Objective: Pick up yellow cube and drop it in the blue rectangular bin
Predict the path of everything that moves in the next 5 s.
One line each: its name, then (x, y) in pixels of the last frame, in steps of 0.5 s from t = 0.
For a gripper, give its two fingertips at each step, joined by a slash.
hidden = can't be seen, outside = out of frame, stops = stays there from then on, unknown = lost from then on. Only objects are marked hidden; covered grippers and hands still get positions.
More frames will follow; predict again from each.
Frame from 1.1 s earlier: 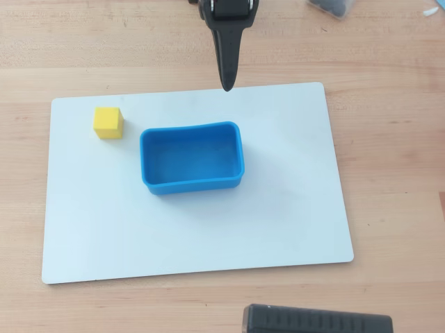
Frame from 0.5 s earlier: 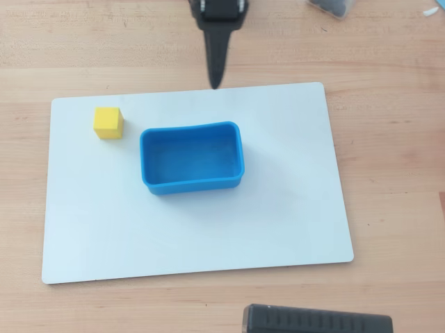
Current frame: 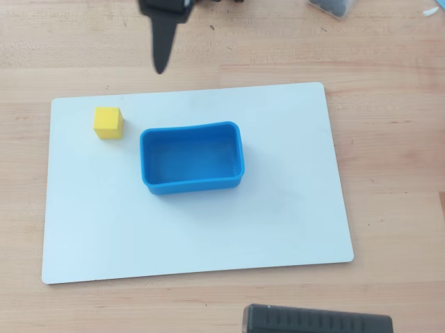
yellow cube: (108, 123) (108, 123) (108, 123) (108, 123) (108, 123) (108, 123) (108, 122) (124, 123) (161, 126) (199, 129) (198, 144)
gripper: (161, 74)/(161, 74) (118, 83)/(118, 83) (102, 105)/(102, 105) (101, 106)/(99, 124) (104, 104)/(100, 124) (113, 115)/(109, 135) (119, 122)/(117, 135) (122, 114)/(119, 127) (146, 110)/(143, 124) (208, 128)/(209, 142) (208, 143)/(209, 156)

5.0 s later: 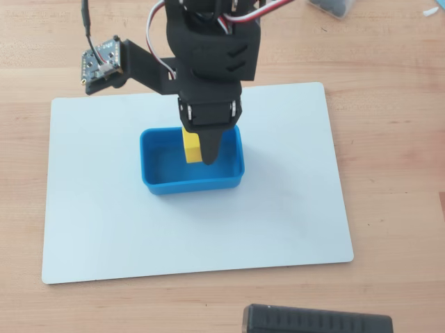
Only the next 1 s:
yellow cube: (198, 144) (191, 157) (184, 171)
gripper: (208, 143)/(209, 156) (203, 136)/(204, 150) (195, 67)/(195, 67)

